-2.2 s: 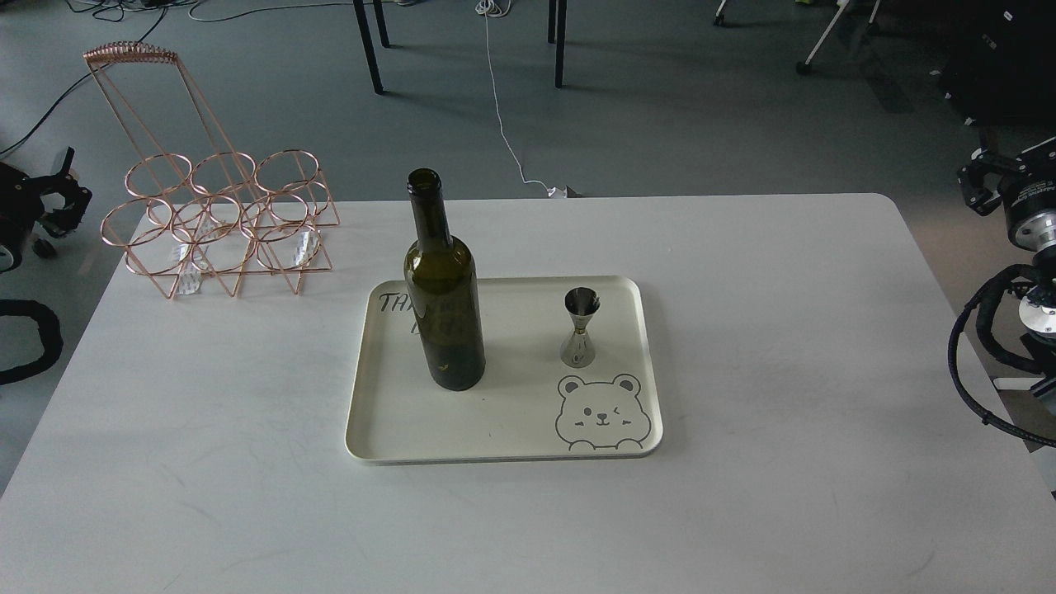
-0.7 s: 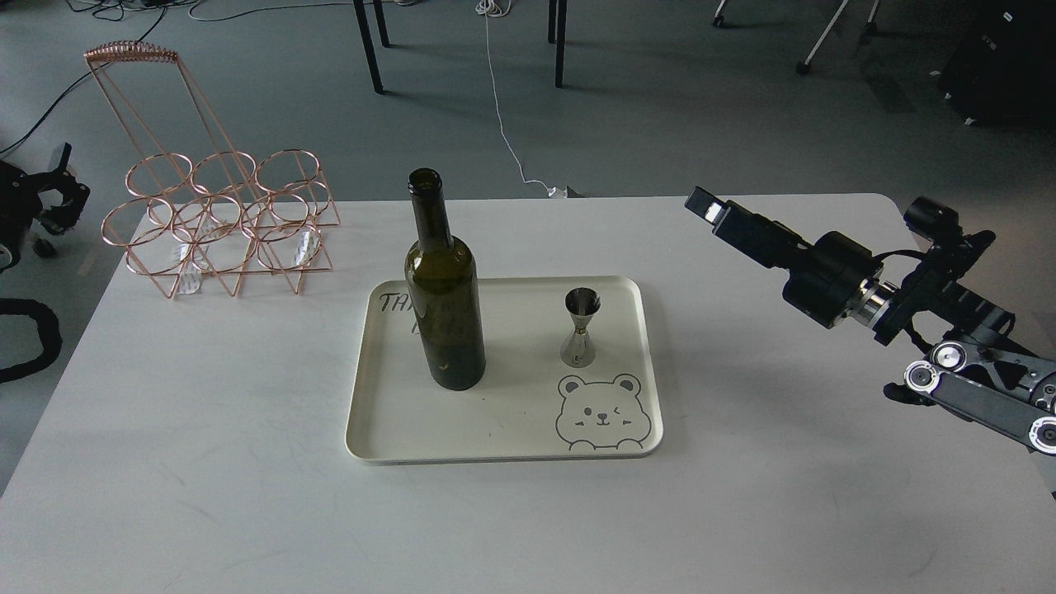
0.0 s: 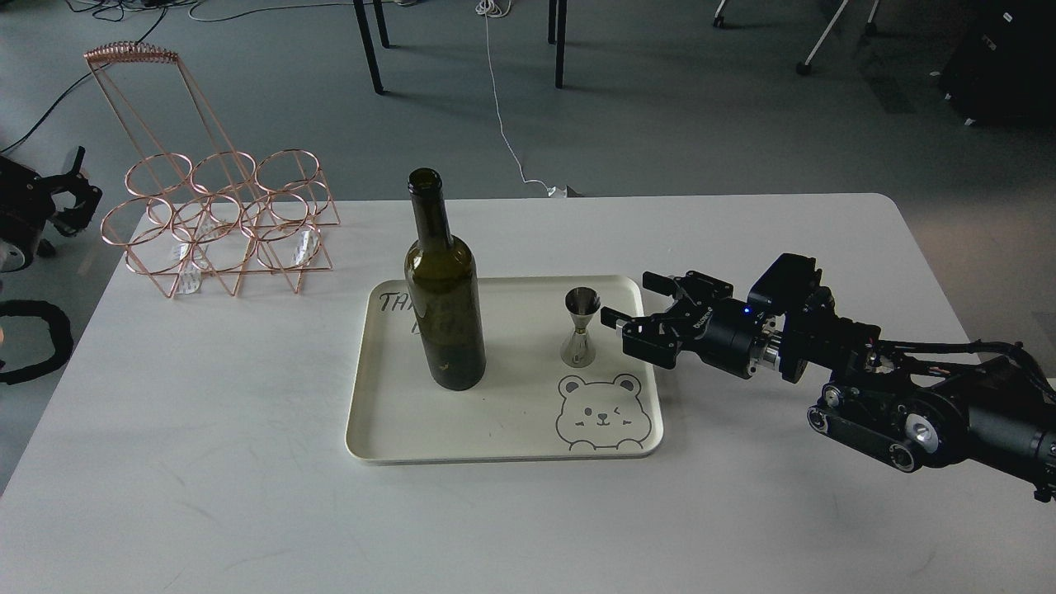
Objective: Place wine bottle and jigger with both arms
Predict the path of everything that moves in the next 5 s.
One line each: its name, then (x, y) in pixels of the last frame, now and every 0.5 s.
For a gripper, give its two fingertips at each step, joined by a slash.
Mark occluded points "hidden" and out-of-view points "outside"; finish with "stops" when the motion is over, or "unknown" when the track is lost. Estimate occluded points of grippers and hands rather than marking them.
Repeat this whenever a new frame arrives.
steel jigger: (579, 327) (579, 327) (579, 327) (588, 320) (650, 268) (740, 281) (822, 302) (822, 307) stops
robot's left gripper: outside/(71, 147) outside/(54, 148) outside/(34, 149) outside/(30, 149) outside/(25, 146) outside/(29, 146) outside/(29, 144) outside/(18, 141) outside/(17, 135) outside/(12, 130) outside/(59, 69)
robot's right gripper: (606, 314)/(644, 283) (570, 325)/(604, 292) (553, 324)/(569, 308) (567, 321)/(568, 320) (623, 247)/(623, 246) (794, 253)/(795, 252) (805, 272)/(817, 270) (797, 285)/(824, 279) (813, 297)/(862, 285) (862, 220)/(914, 211) outside/(980, 26)

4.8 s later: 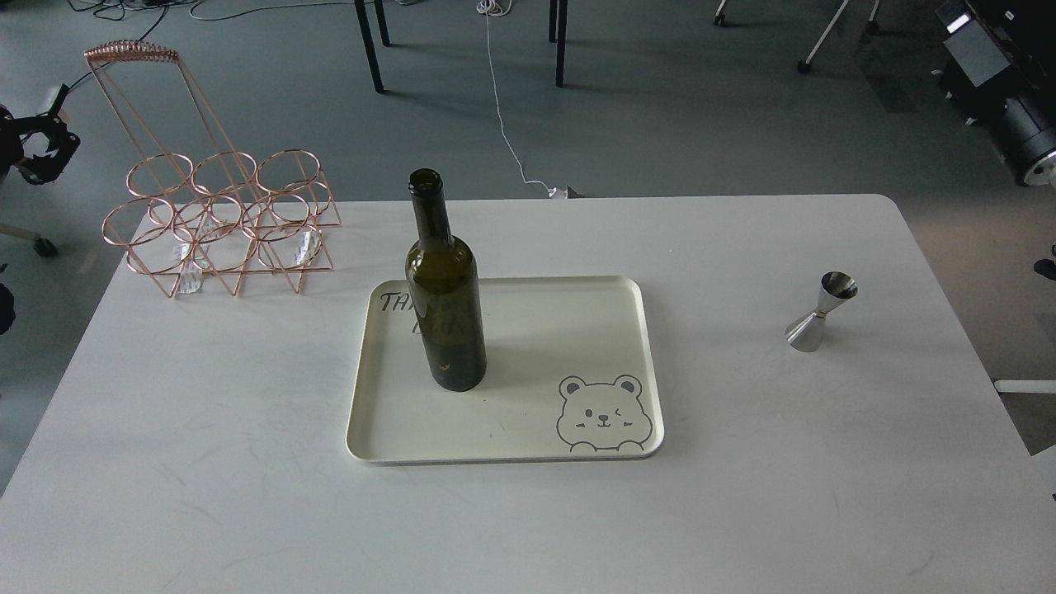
dark green wine bottle: (444, 292) (444, 292) (444, 292) (444, 292) (444, 292) (444, 292) (444, 292) (444, 290) (432, 245) (300, 112) (254, 113)
robot's left gripper: outside/(51, 87) outside/(40, 49) (242, 110)/(211, 130) (398, 248)/(356, 200) (448, 239)/(411, 197) (455, 208)/(426, 180) (458, 213)/(430, 186) (455, 211)/(441, 197) (427, 140)/(419, 132) outside outside
robot's right gripper: (945, 13)/(985, 39) outside/(987, 34) outside/(1054, 47) outside outside outside outside outside outside outside outside

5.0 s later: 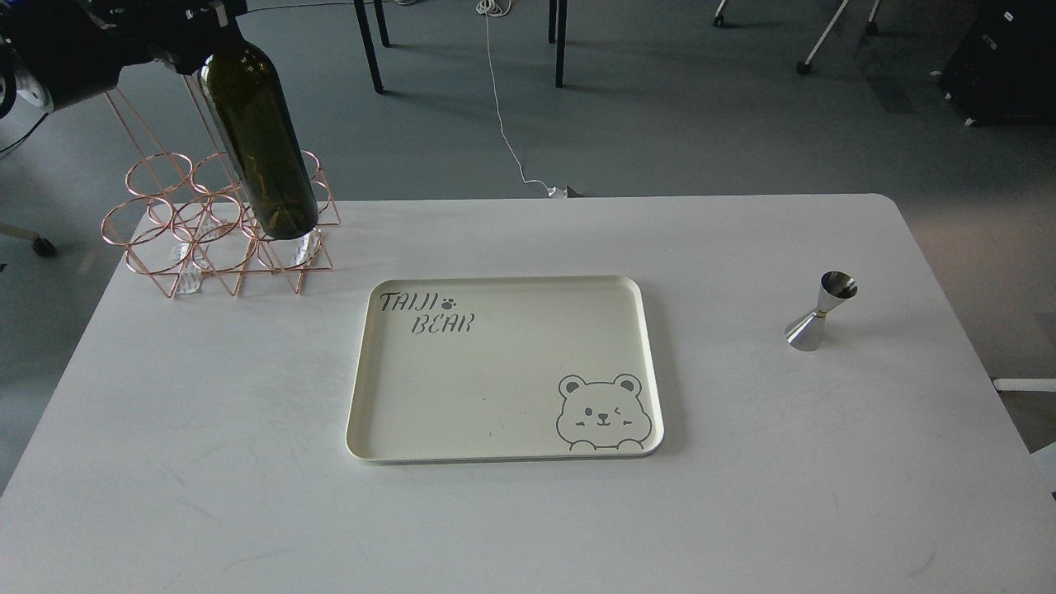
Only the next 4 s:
dark green wine bottle: (254, 114) (246, 96) (234, 112) (234, 119) (249, 140) (255, 159) (260, 171) (260, 188) (257, 188)
robot's left gripper: outside outside outside (213, 3)/outside (231, 35)/(219, 30) (237, 60)/(223, 55) (246, 71)/(211, 57) (245, 48)/(185, 30) outside

